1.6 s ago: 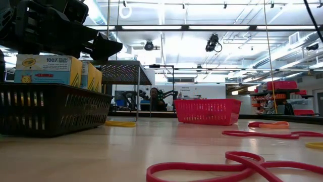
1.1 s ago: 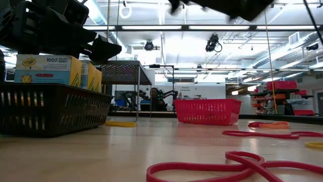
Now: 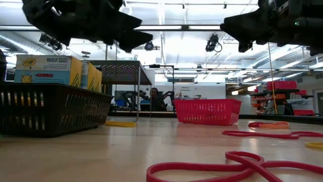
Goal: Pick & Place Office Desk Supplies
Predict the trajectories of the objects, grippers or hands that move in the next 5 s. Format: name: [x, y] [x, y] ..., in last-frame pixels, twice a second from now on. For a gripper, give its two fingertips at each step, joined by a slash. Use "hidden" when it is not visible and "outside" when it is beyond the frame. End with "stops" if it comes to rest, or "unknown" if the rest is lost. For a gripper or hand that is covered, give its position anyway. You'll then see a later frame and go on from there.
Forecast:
black plastic basket: [46, 109] [46, 109] [46, 109] [46, 109] [46, 109] [46, 109] [43, 108] [35, 108] [28, 109] stops
crayon box: [48, 77] [48, 77] [48, 77] [48, 77] [48, 77] [48, 77] [46, 77] [40, 77] [34, 77] [34, 77] [31, 77]
robot's left gripper: [154, 38]/[144, 25] [160, 35]/[156, 26] [153, 54]/[141, 42] [144, 52]/[127, 44] [121, 47]/[120, 47] [112, 63]/[112, 63] [102, 83]/[102, 83] [88, 85]/[88, 85] [79, 94]/[79, 94] [91, 91]/[90, 91] [85, 94]/[85, 94]
robot's right gripper: [224, 21]/[220, 26] [219, 38]/[217, 41] [217, 49]/[216, 51] [217, 54]/[216, 55] [217, 58]/[217, 59] stops

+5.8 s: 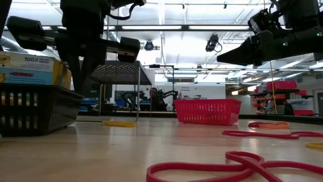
black plastic basket: [19, 109] [19, 109] [19, 109] [18, 109] [16, 108] [40, 106] [77, 109] stops
crayon box: [24, 76] [24, 76] [24, 76] [22, 76] [20, 75] [50, 72] [80, 75] stops
robot's left gripper: [78, 90]/[78, 90] [75, 86]/[75, 86] [108, 86]/[108, 86] [54, 82]/[54, 82] [60, 87]/[60, 87] [116, 91]/[116, 91] [167, 46]/[167, 47] outside outside [160, 11]/[160, 6] [157, 29]/[158, 27]
robot's right gripper: [217, 58]/[217, 59] [217, 58]/[217, 58] [218, 68]/[216, 69] [215, 64]/[214, 65] [215, 64]/[214, 65] [219, 68]/[217, 69] [247, 76]/[241, 78] [276, 113]/[264, 112] [276, 115]/[265, 115] [283, 117]/[270, 116] [288, 133]/[275, 130]

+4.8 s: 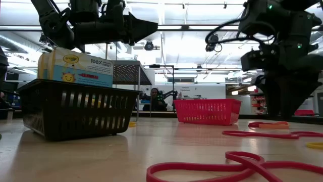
yellow rubber band: [319, 145] [319, 145] [319, 145] [319, 145] [319, 145] [319, 145] [316, 144] [312, 144] stops
robot's left gripper: [157, 28]/[158, 26] [157, 32]/[157, 30] [157, 35]/[157, 33] [157, 35]/[157, 34] [157, 35]/[157, 34] [157, 35]/[157, 34] [158, 36]/[157, 35] stops
robot's right gripper: [284, 120]/[272, 119] [289, 137]/[281, 135] [294, 103]/[293, 103] outside outside outside outside outside outside outside [258, 96]/[244, 97]

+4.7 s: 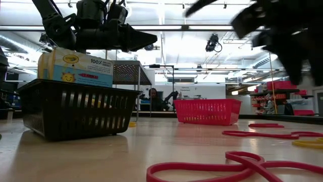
long red rubber band: [274, 134] [274, 134] [273, 134] [273, 129] [277, 107] hidden hidden hidden hidden hidden hidden
robot's right gripper: [318, 86]/[295, 85] [255, 114]/[240, 114] [254, 143]/[243, 140] [246, 130]/[246, 130] [257, 69]/[257, 69] outside outside outside outside [274, 97]/[262, 92] [266, 130]/[255, 122]

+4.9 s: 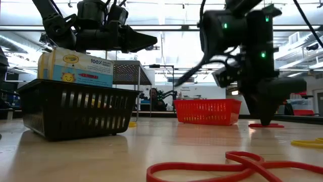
robot's right gripper: [265, 126]/[254, 118] [272, 137]/[265, 135] [284, 117]/[284, 117] outside outside outside outside outside outside outside outside

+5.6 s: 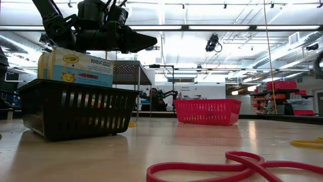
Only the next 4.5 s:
robot's right gripper: outside outside outside/[312, 119] outside/[317, 150] outside outside outside outside outside outside

